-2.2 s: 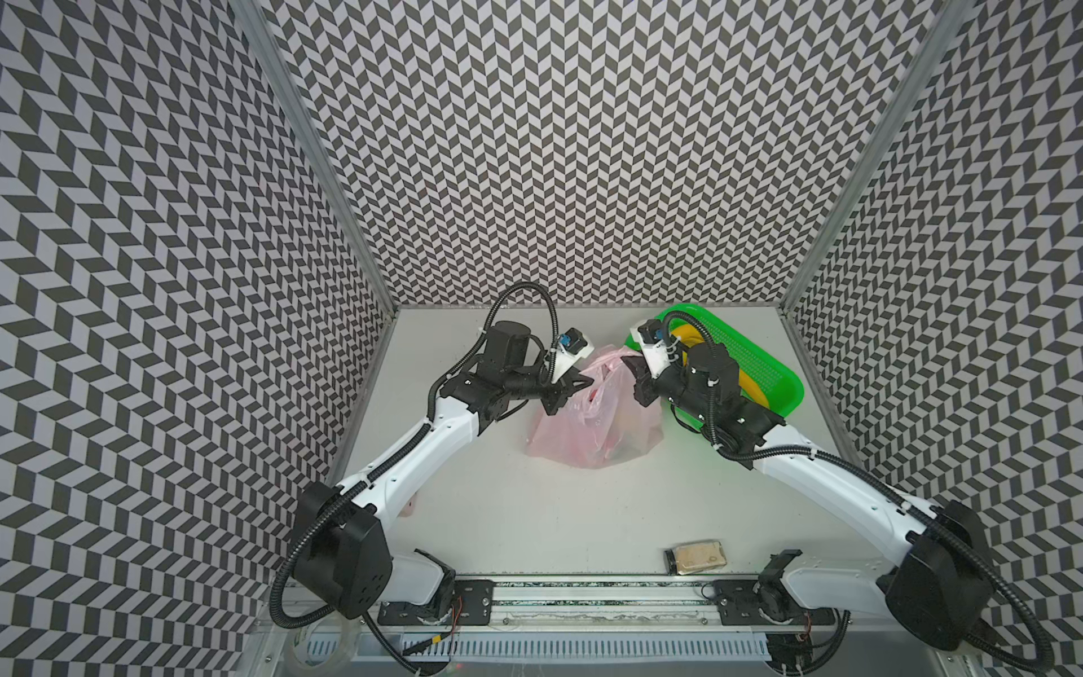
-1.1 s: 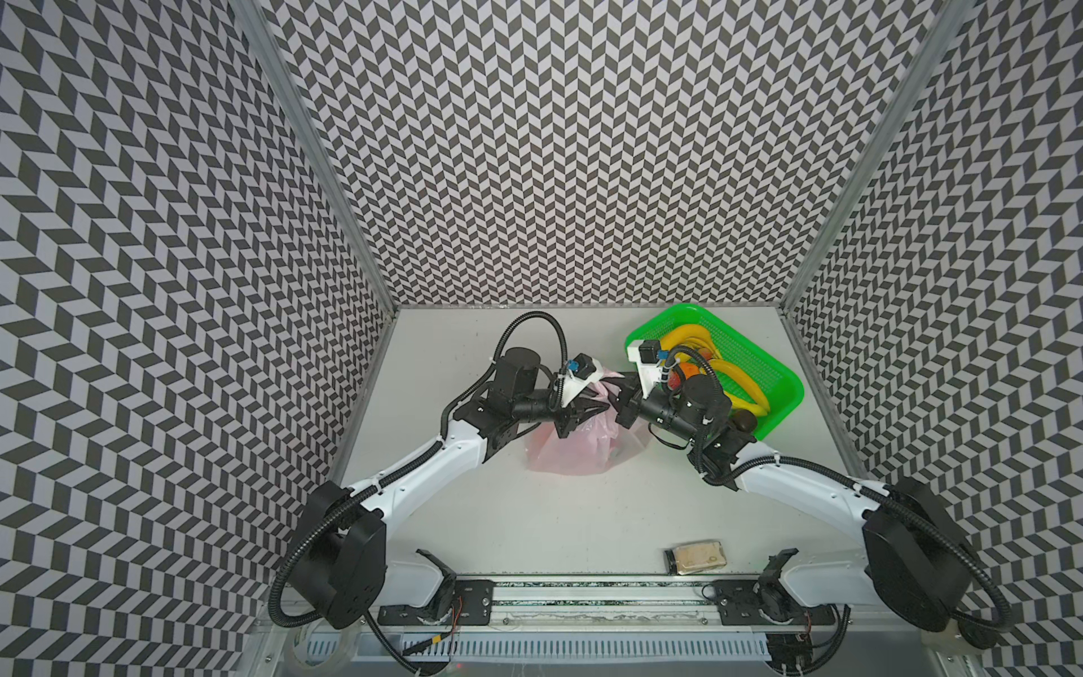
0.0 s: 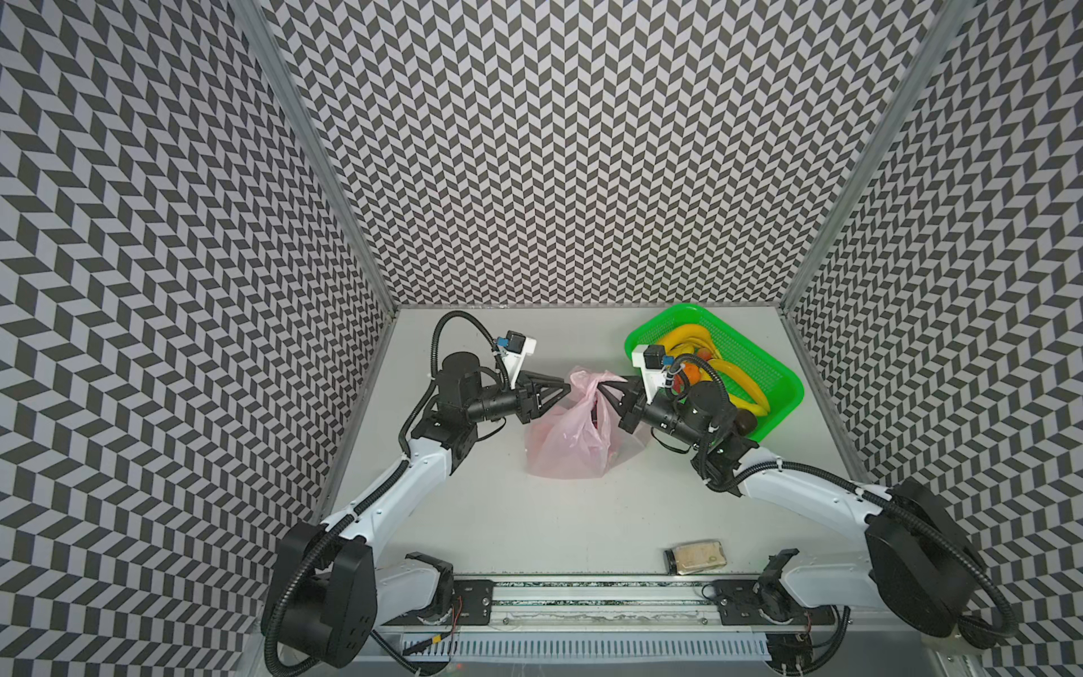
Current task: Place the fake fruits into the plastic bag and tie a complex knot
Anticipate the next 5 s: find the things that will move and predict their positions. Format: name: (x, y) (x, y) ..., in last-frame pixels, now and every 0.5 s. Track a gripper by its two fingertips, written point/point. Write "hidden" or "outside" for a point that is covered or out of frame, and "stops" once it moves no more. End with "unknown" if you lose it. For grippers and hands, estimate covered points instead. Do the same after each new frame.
robot's left gripper: (565, 383)/(571, 388) (576, 390)/(582, 395) (586, 385)/(590, 389) (588, 386)/(589, 387) (589, 387)/(589, 388) (590, 389)/(591, 390) stops
robot's right gripper: (594, 381)/(595, 380) (593, 382)/(594, 381) (592, 384)/(592, 383) (594, 384)/(595, 383) (611, 390)/(628, 368) (644, 419)/(649, 406) (633, 429)/(634, 420) (625, 413)/(628, 406) (623, 401)/(627, 394) stops

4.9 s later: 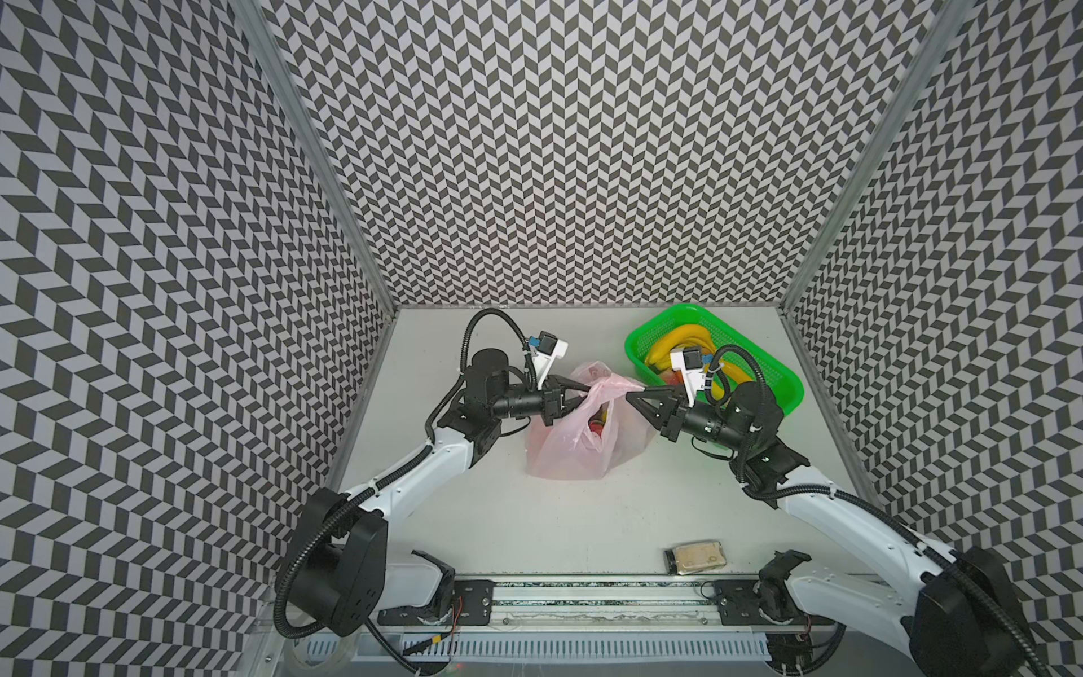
robot's left gripper: (596, 392)/(597, 393) (596, 394)/(596, 394) (588, 391)/(589, 391) (578, 391)/(578, 392) (577, 394)/(578, 395) (579, 396)/(579, 396) (580, 396)/(581, 396) (580, 395)/(580, 396) (562, 390)/(562, 390) (549, 406)/(549, 406) (550, 406)/(550, 406)
robot's right gripper: (626, 394)/(628, 392) (630, 392)/(631, 391) (646, 398)/(646, 397) (653, 415)/(653, 414) (648, 421)/(652, 411) (637, 422)/(638, 417) (634, 404)/(636, 402) (638, 398)/(638, 398) (659, 404)/(659, 404) (660, 416)/(662, 415) (651, 415)/(657, 413)

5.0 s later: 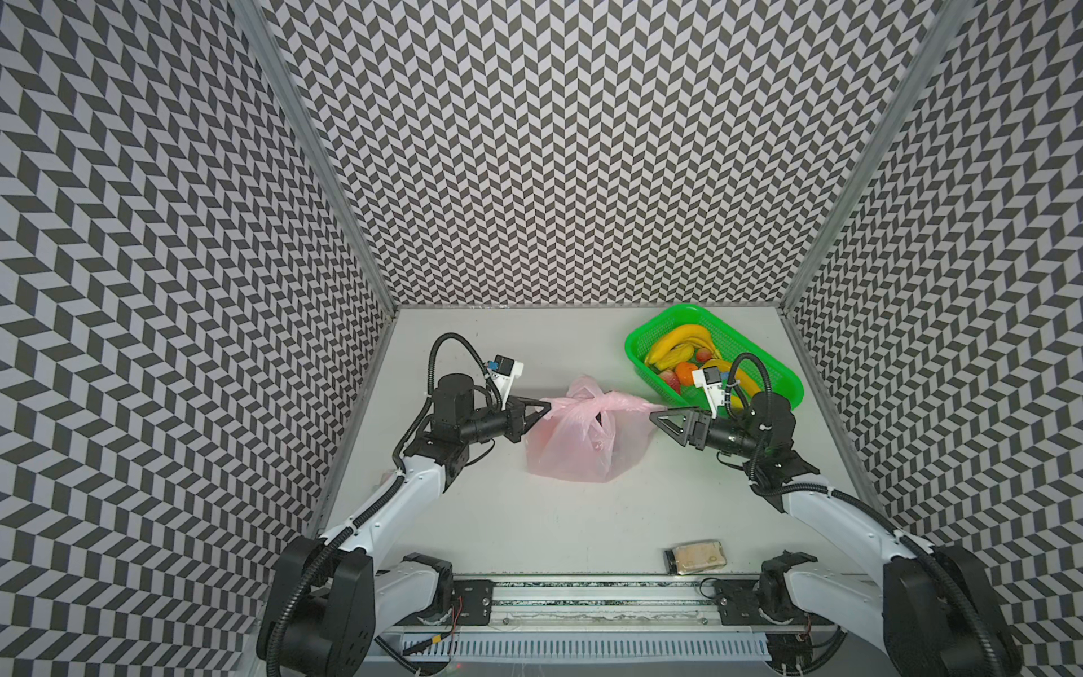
green basket of fake fruits: (714, 372) (714, 372) (714, 372) (714, 372) (714, 372) (714, 372) (714, 372) (714, 372) (714, 372) (707, 367) (696, 359)
robot's left gripper: (550, 406)/(550, 406) (550, 406)/(550, 406) (551, 407)/(551, 407) (550, 407)/(550, 407) (527, 412)/(528, 412) (498, 413)/(498, 413) (491, 402)/(498, 402) (452, 385)/(480, 382) (448, 391)/(478, 384) stops
robot's right gripper: (651, 415)/(657, 413) (650, 409)/(658, 410) (648, 410)/(653, 411) (652, 408)/(653, 408) (667, 414)/(668, 414) (681, 413)/(682, 413) (665, 409)/(680, 409) (722, 387)/(761, 398) (733, 425)/(769, 450) (688, 409)/(717, 420) (700, 399)/(734, 409)

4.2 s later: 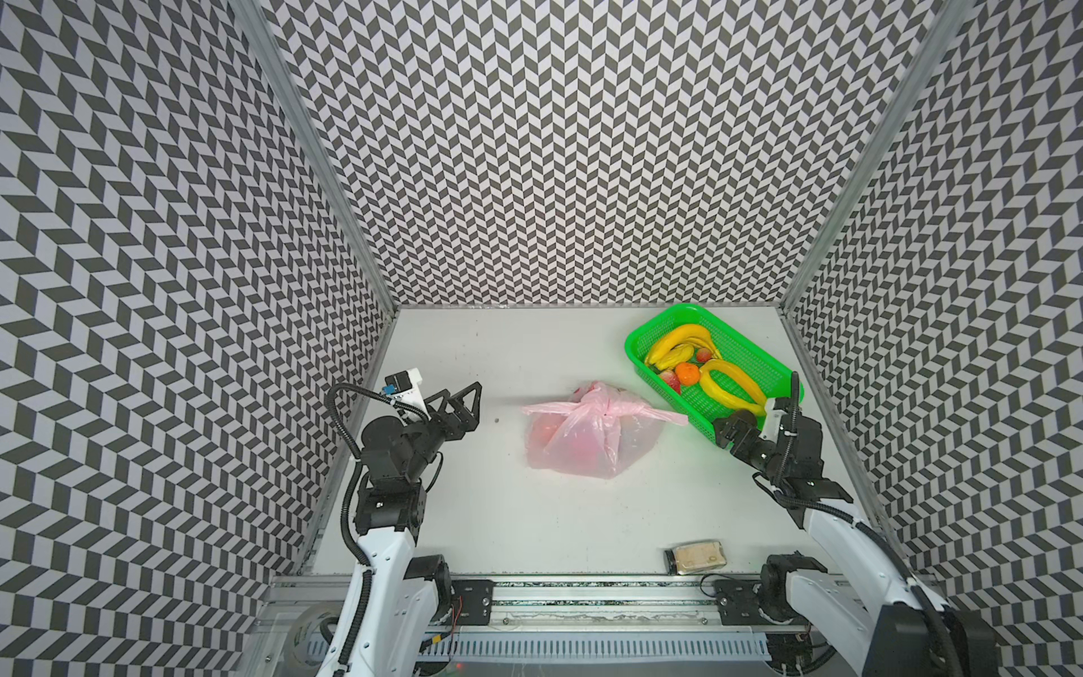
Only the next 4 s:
green basket of fake fruits: (714, 372) (703, 364) (691, 355) (682, 349) stops
robot's left gripper: (448, 391)/(478, 384) (448, 394)/(478, 386) (428, 391)/(462, 380) (402, 406)/(435, 386) (397, 408)/(436, 388) (412, 401)/(455, 390) (432, 394)/(474, 395) (440, 382)/(482, 385) (440, 384)/(481, 386)
robot's right gripper: (715, 421)/(748, 440) (675, 405)/(703, 412) (723, 403)/(761, 417) (730, 414)/(773, 425) (718, 407)/(763, 407) (713, 399)/(757, 398) (711, 381)/(753, 381) stops

